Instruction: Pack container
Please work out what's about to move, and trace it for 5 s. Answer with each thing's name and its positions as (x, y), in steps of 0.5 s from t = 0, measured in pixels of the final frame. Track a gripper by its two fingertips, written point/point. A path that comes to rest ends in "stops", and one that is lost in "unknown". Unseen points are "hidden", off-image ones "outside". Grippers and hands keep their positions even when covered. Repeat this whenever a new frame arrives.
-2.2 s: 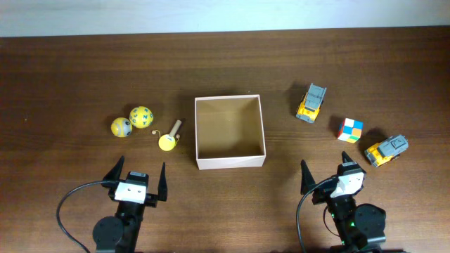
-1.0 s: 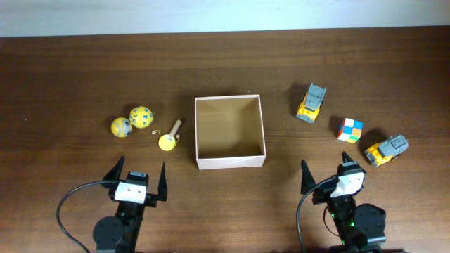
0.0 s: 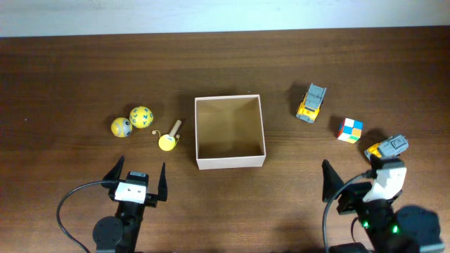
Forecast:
yellow and grey toy truck: (311, 103) (311, 103) (311, 103) (311, 103) (311, 103) (311, 103) (311, 103) (312, 103) (314, 102) (317, 101) (282, 105)
robot's right gripper: (324, 160)/(365, 155) (310, 128)/(349, 124) (304, 103)/(339, 110) (300, 97)/(331, 108) (296, 96)/(326, 106) (298, 95)/(328, 104) (304, 93)/(333, 103) (305, 100)/(323, 106) (308, 99)/(321, 103) (310, 100)/(324, 104) (296, 73)/(311, 75)

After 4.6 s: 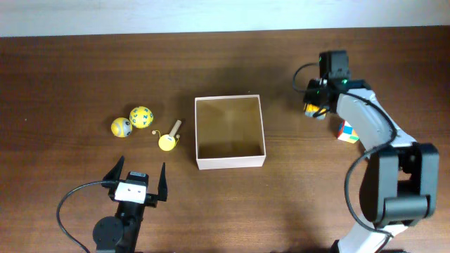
yellow and grey toy truck: (317, 101) (273, 105) (228, 110) (217, 114) (214, 119) hidden hidden hidden (231, 125) stops
robot's right gripper: (311, 93)/(325, 97) (284, 74)/(299, 75) (218, 104)/(232, 98) (203, 115)/(219, 110) (204, 115)/(219, 113) (202, 113)/(217, 112) (198, 109)/(217, 109) (200, 110)/(220, 108) (216, 108)/(236, 106) (216, 115)/(236, 114) (214, 120)/(234, 119)

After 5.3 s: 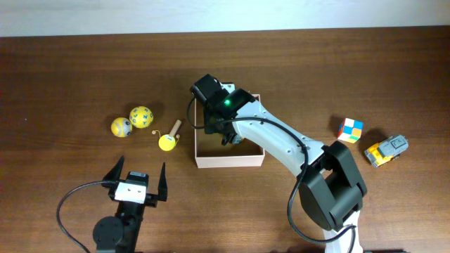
robot's right gripper: (213, 124)/(232, 123) (210, 129)/(230, 128) (210, 129)/(230, 128) (207, 128)/(226, 128) (200, 131)/(219, 131) (205, 145)/(223, 144) (201, 136)/(216, 133) (205, 119)/(217, 117) (245, 106)/(245, 106) (248, 106)/(248, 106) (249, 113)/(249, 113)

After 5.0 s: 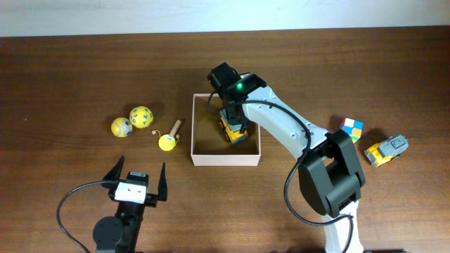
yellow and grey toy truck: (232, 125) (231, 124) (228, 123) (215, 127) (209, 130) (206, 131) (206, 131) (206, 131) (205, 130) stops
robot's right gripper: (249, 113)/(249, 113) (247, 120)/(247, 120) (238, 118)/(238, 118) (222, 120)/(222, 120) (216, 125)/(216, 125) (216, 124)/(216, 124) (238, 129)/(238, 129) (223, 141)/(223, 141) (214, 141)/(214, 141) (211, 138)/(211, 138) (207, 145)/(207, 145)

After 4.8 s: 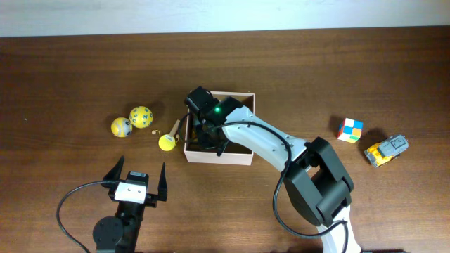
yellow and grey toy truck: (202, 129) hidden hidden hidden hidden hidden hidden hidden hidden hidden (202, 117)
robot's right gripper: (212, 143)/(212, 143) (202, 144)/(202, 144) (201, 138)/(201, 138) (201, 136)/(201, 136) (200, 132)/(200, 132) (203, 133)/(203, 133) (210, 136)/(210, 136) (211, 125)/(211, 125) (210, 122)/(210, 122) (219, 122)/(219, 122) (218, 111)/(235, 103)

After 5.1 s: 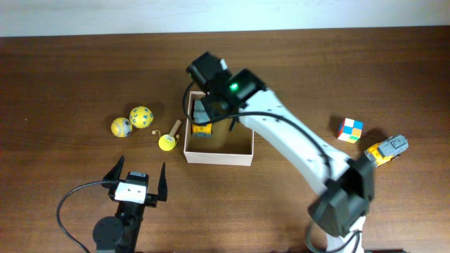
yellow and grey toy truck: (387, 150) hidden (387, 150) (387, 150) (387, 150) (387, 150) (387, 150) (386, 150) (385, 149) (382, 144) (380, 139)
robot's right gripper: (216, 106)/(240, 95) (299, 90)/(333, 91) (370, 97)/(398, 114) (377, 131)/(395, 153) (379, 135)/(395, 157) (382, 132)/(399, 154) (378, 134)/(394, 155) (375, 137)/(390, 159) (378, 139)/(389, 155) (378, 135)/(388, 148) (372, 132)/(382, 142)

